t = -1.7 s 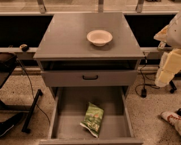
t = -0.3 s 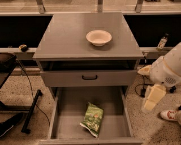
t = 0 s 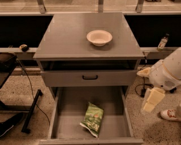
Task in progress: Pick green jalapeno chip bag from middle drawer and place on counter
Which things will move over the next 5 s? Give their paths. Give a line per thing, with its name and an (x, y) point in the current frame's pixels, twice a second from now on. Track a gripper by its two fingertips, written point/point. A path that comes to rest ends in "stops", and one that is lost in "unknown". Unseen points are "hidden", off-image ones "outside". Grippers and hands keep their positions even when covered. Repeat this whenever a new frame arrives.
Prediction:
robot gripper with yellow fingers: (137, 74)/(144, 112) (129, 81)/(133, 116) (124, 86)/(127, 119) (120, 89)/(123, 121) (118, 96)/(119, 125) (115, 103)/(113, 130) (113, 103)/(109, 129) (110, 99)/(106, 124) (104, 100)/(99, 119) (98, 106)/(95, 117) (96, 109)/(95, 115)

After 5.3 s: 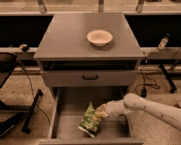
green jalapeno chip bag: (90, 120) (91, 118) (95, 105) (100, 88) (107, 75) (105, 61) (105, 55) (106, 43) (114, 36) (121, 34) (124, 32)
robot gripper with yellow fingers: (96, 111)/(95, 114) (97, 107)/(96, 112) (100, 94)/(99, 99) (104, 76)/(104, 81) (110, 61)/(109, 65) (110, 46)/(109, 50) (110, 40)/(109, 43) (110, 28)/(109, 32) (118, 22)/(117, 25) (126, 20)/(125, 22) (129, 19)/(128, 21)

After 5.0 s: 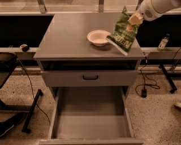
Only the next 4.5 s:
green jalapeno chip bag: (124, 32) (128, 33) (125, 35) (116, 38) (113, 39) stops
white paper bowl: (100, 38) (100, 38) (99, 37) (93, 36) (91, 36) stops
robot gripper with yellow fingers: (129, 19)/(128, 21) (132, 20)/(132, 22) (128, 22)/(128, 24) (117, 25)/(117, 28) (114, 27)/(113, 29) (114, 26)/(113, 30) (116, 24)/(112, 33) (122, 21)/(118, 33) (128, 19)/(124, 32) (132, 17)/(128, 31)

